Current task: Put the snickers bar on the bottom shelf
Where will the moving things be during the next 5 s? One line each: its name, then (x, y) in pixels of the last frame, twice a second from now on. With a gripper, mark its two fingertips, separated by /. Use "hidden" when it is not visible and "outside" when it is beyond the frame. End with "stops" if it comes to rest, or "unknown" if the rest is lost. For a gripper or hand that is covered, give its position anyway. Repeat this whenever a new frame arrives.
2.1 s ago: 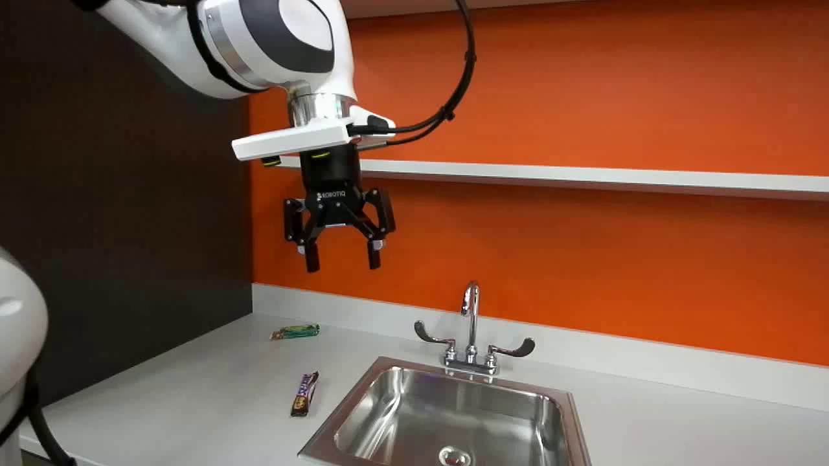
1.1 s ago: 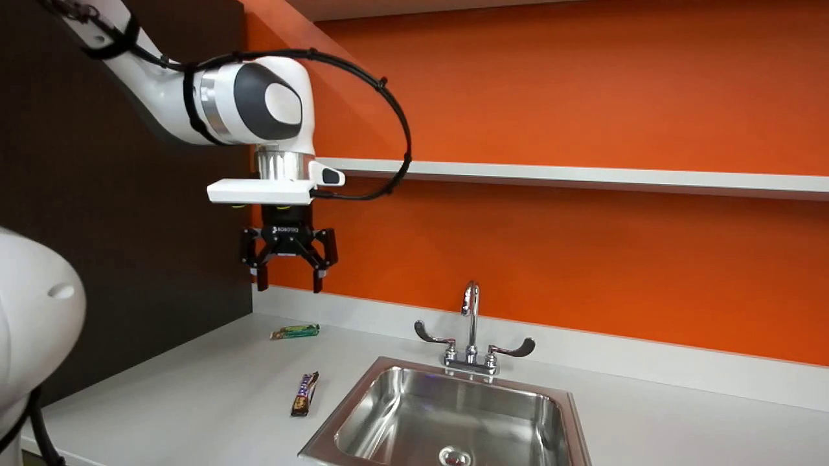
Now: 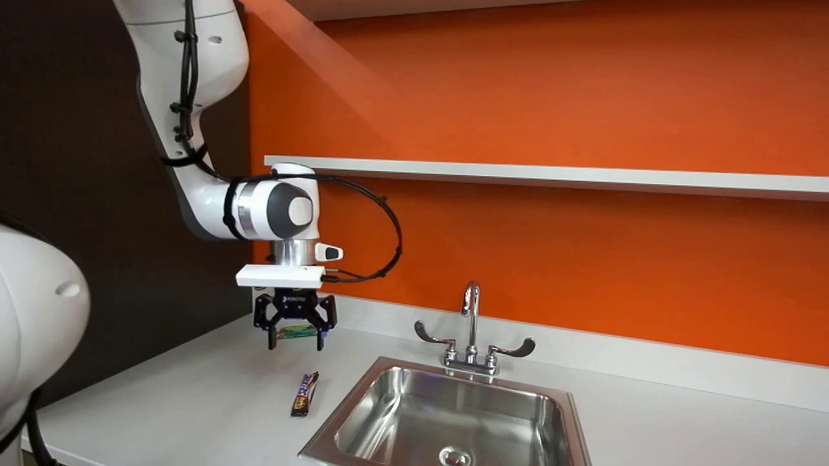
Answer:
brown Snickers bar: (304, 393) (304, 393) (304, 393) (304, 393) (304, 393) (304, 393) (309, 395) (312, 389) (304, 364) (285, 325) (275, 243)
gripper: (320, 347)/(275, 348) (319, 370)/(276, 369) (323, 381)/(281, 379) (326, 387)/(285, 386) (328, 390)/(287, 389) (324, 395)/(294, 394) (316, 398)/(309, 397) (322, 393)/(316, 392) (311, 380)/(304, 379) (294, 334)/(287, 334) (286, 248)/(278, 247)

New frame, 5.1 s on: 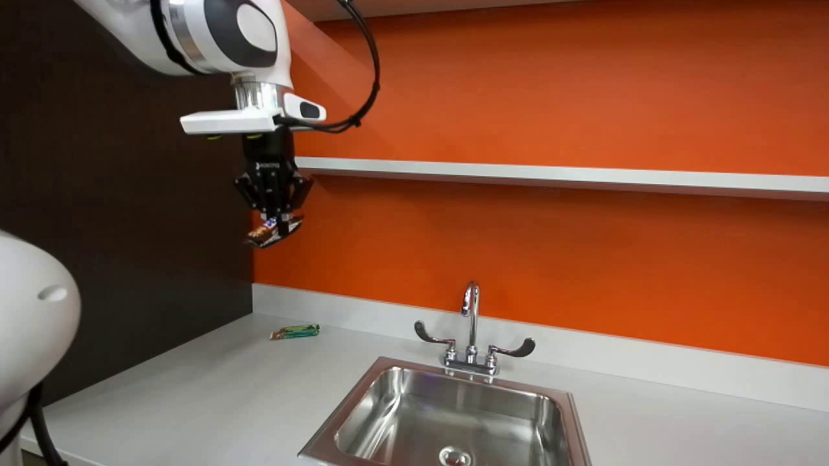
brown Snickers bar: (273, 232) (282, 166) (298, 131) (321, 134) (335, 142) (340, 147) stops
gripper: (285, 236)/(278, 236) (291, 162)/(284, 162) (306, 130)/(300, 131) (330, 138)/(325, 139) (343, 145)/(338, 145) (348, 150)/(343, 150) (356, 153)/(337, 154) (361, 142)/(331, 146) (342, 132)/(308, 139) (310, 155)/(267, 158) (287, 204)/(240, 205)

